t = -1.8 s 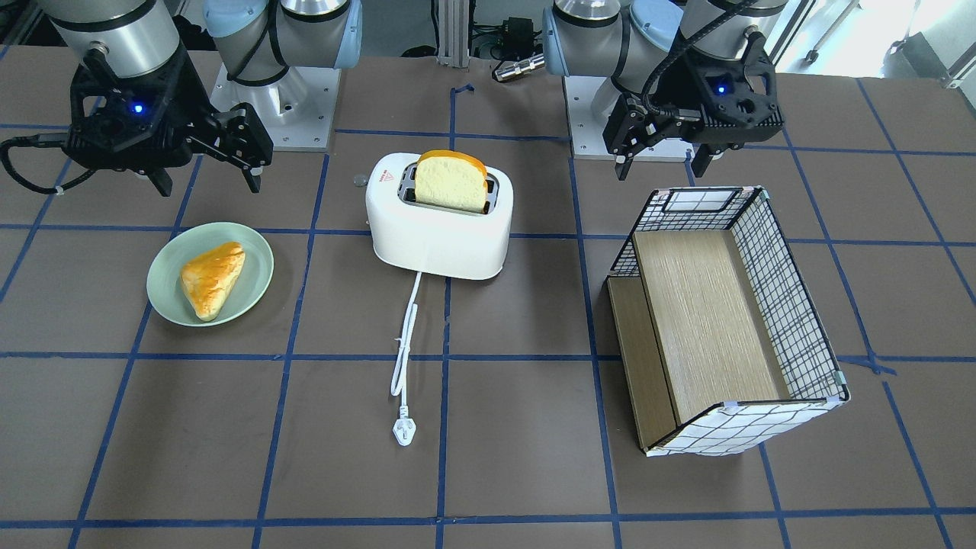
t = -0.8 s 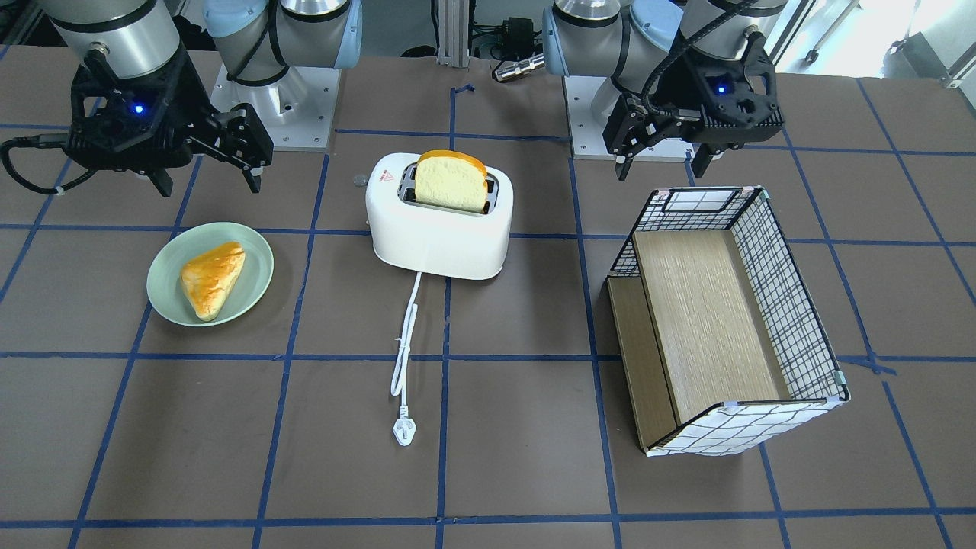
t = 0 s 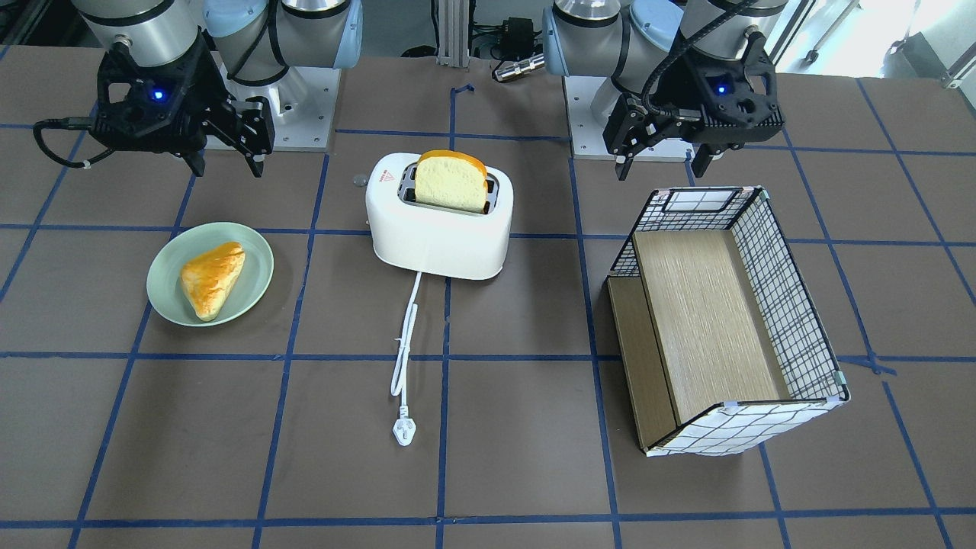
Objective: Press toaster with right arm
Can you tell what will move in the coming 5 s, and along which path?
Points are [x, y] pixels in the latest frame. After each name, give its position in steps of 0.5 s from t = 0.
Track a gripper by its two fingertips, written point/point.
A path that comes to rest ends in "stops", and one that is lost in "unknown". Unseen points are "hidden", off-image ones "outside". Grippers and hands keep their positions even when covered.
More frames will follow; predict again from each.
robot's right gripper: [261, 170]/[197, 170] [278, 158]/[274, 158] [323, 158]/[323, 158] [348, 161]/[348, 161] [353, 173]/[353, 173] [354, 173]/[354, 173] [356, 172]/[355, 172] [357, 175]/[357, 175] [358, 181]/[357, 181] stops

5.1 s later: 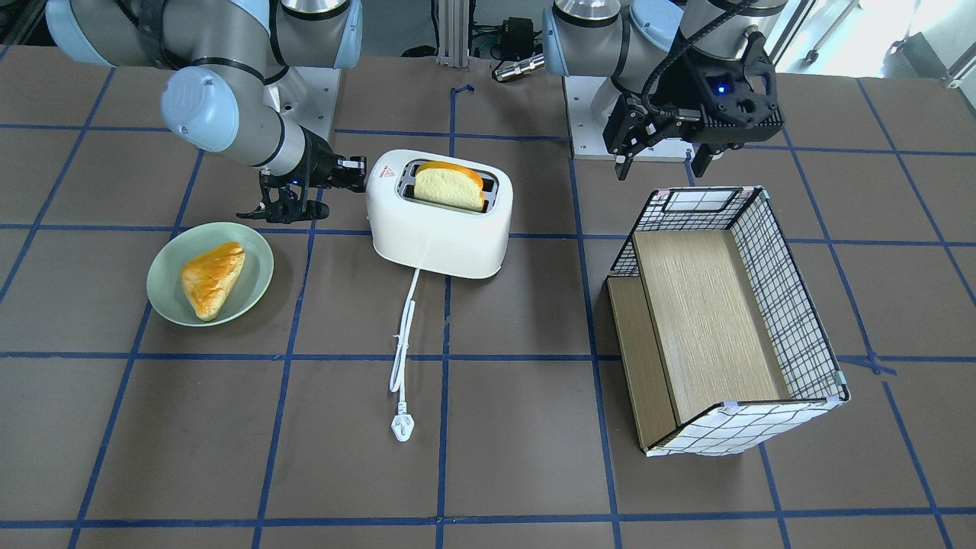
robot's right gripper: [360, 186]/[360, 186] [363, 188]/[363, 188] [364, 196]/[364, 196] [362, 199]/[361, 199] [347, 191]/[347, 191] [308, 186]/[292, 186] [262, 196]/[188, 194] [237, 198]/[149, 198] [238, 191]/[146, 196] [246, 195]/[156, 204] [244, 212]/[154, 218]

